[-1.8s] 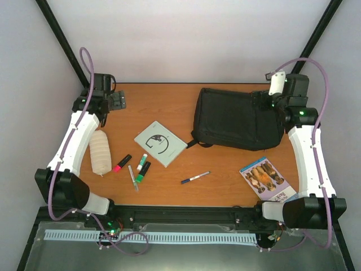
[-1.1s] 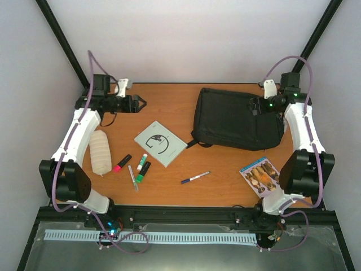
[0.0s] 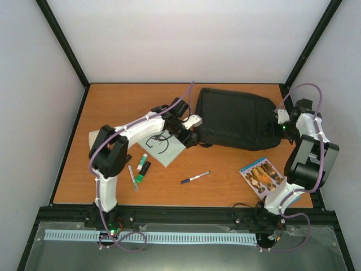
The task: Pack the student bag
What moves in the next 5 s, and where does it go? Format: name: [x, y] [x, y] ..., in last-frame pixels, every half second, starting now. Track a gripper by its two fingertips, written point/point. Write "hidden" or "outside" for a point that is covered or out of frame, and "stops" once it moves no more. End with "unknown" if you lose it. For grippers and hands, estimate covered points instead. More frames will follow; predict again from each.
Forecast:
black backpack: [237, 119] [239, 115] [241, 112] [241, 112] [235, 113] [218, 113] [214, 113] [214, 113] [215, 115] [218, 117] [218, 117]
robot's left gripper: [188, 136]/[197, 144] [192, 116]/[202, 122] [170, 101]/[182, 106] [168, 114]/[182, 120] [167, 120]/[180, 126] [168, 122]/[181, 127] [166, 124]/[182, 127] [173, 124]/[187, 125] [181, 116]/[193, 119] [185, 109]/[198, 114] [163, 91]/[179, 97]
robot's right gripper: [262, 134]/[277, 136] [253, 142]/[265, 142] [251, 124]/[265, 123] [268, 122]/[286, 123] [259, 132]/[275, 133] [223, 144]/[237, 141] [234, 116]/[250, 111] [242, 116]/[257, 112] [239, 132]/[251, 130] [240, 140]/[254, 136] [241, 126]/[256, 121]

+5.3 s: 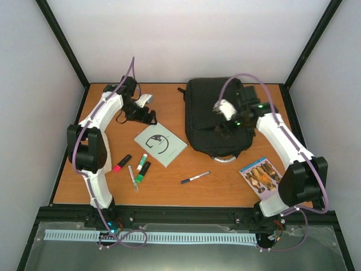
pale green book with G: [161, 144] [161, 144] [159, 142] [157, 138] [158, 136] [157, 137] [157, 137] [158, 134] stops
robot's left gripper: [141, 120]/[156, 123] [129, 132]/[143, 129] [133, 135]/[146, 131] [133, 140]/[145, 137] [137, 146]/[147, 142] [130, 119]/[143, 118] [133, 123]/[145, 121] [135, 133]/[146, 131] [138, 139]/[148, 135] [145, 142]/[156, 138] [128, 120]/[145, 121]
robot's right gripper: [215, 132]/[225, 121] [186, 156]/[188, 148] [182, 155]/[184, 151] [179, 137]/[182, 132] [179, 128]/[183, 121] [178, 127]/[184, 118] [177, 151]/[180, 146] [176, 141]/[180, 136] [177, 132]/[181, 127] [177, 132]/[182, 126] [175, 110]/[183, 100]

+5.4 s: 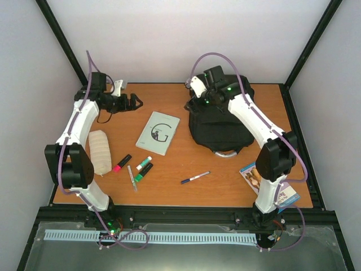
pale green book with G: [158, 133] [158, 133] [158, 133] [160, 133] [164, 134] [164, 134] [164, 134] [165, 134] [165, 134] [165, 132] [165, 129]
robot's left gripper: [127, 107]/[143, 104] [119, 127]/[136, 125] [135, 137]/[148, 132] [140, 145]/[152, 139] [146, 146]/[158, 142] [143, 141]/[154, 135] [146, 144]/[158, 136] [152, 143]/[159, 131] [159, 142]/[164, 133] [160, 139]/[162, 136] [159, 136]/[161, 134]
robot's right gripper: [186, 108]/[196, 97] [181, 124]/[190, 118] [174, 135]/[181, 130] [172, 136]/[178, 131] [172, 134]/[181, 129] [174, 135]/[182, 132] [175, 138]/[180, 136] [174, 138]/[180, 135] [171, 138]/[179, 134] [172, 137]/[179, 133] [173, 139]/[182, 133]

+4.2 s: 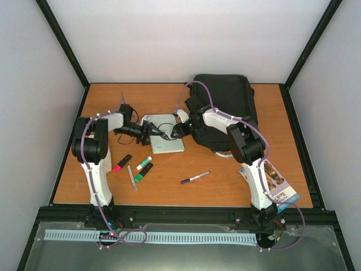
pale green book with G: [165, 134] [165, 131] [165, 128] [165, 125] [167, 126] [170, 128] [173, 131] [172, 133] [171, 134] stops
robot's left gripper: [159, 141]/[163, 134] [160, 137]/[162, 135] [158, 134]/[160, 133] [153, 129]/[155, 131] [155, 130]/[156, 133] [155, 132]/[157, 138] [156, 140]/[156, 143] [156, 141]/[157, 143] [158, 142]/[160, 142] stops
robot's right gripper: [171, 138]/[178, 134] [172, 137]/[180, 133] [181, 127]/[190, 119] [191, 111]/[195, 99] [180, 116]/[180, 106] [180, 119]/[180, 117] [184, 120]/[184, 117] [202, 110]/[204, 104] [227, 140]/[231, 130] [230, 147]/[232, 135] [223, 147]/[225, 137]

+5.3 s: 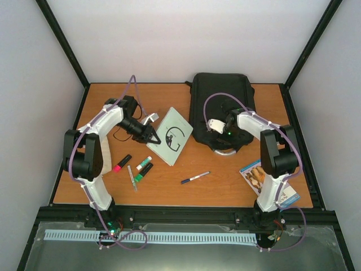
black backpack: [222, 112] [221, 108] [218, 108] [213, 107] [209, 109] [211, 112] [213, 115] [214, 117] [215, 117] [215, 118] [213, 120]
pale green book with G: [170, 136] [170, 136] [171, 136] [173, 143] [181, 136] [185, 136] [188, 135] [189, 134] [189, 134] [190, 137] [188, 139]
robot's left gripper: [158, 143]/[160, 143] [159, 144]/[160, 144] [159, 147]/[160, 146] [158, 152]/[159, 151] [168, 143]/[169, 142] [173, 139]/[174, 137] [176, 142]/[177, 140] [176, 142]/[177, 140] [177, 142]/[178, 140] [180, 140]/[181, 138] [176, 145]/[180, 140]
robot's right gripper: [221, 143]/[224, 136] [218, 124]/[218, 123] [214, 107]/[214, 106] [203, 102]/[204, 102] [195, 103]/[195, 103] [191, 107]/[191, 107] [193, 117]/[193, 116] [191, 131]/[196, 124] [188, 133]/[195, 123] [186, 121]/[186, 121] [189, 122]/[189, 122]

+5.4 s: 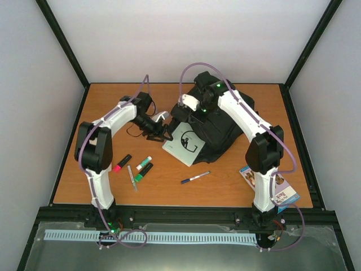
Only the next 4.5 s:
pale green book with G: [187, 141] [187, 144] [188, 146] [188, 148] [191, 141] [198, 133] [207, 123] [207, 123] [208, 123] hidden
robot's left gripper: [164, 141]/[173, 140] [155, 139]/[162, 145] [165, 147]/[165, 159] [174, 154]/[171, 166] [181, 144]/[178, 154] [191, 136]/[189, 145] [197, 123]/[197, 131] [191, 123]/[193, 134] [180, 132]/[185, 144] [144, 130]/[157, 134]
robot's right gripper: [190, 122]/[190, 121] [191, 123]/[192, 122] [191, 123]/[191, 122] [191, 123]/[191, 123] [190, 124]/[190, 123] [191, 123]/[191, 122] [195, 119]/[196, 118] [195, 117]/[195, 116] [196, 121]/[196, 120] [200, 142]/[203, 138]

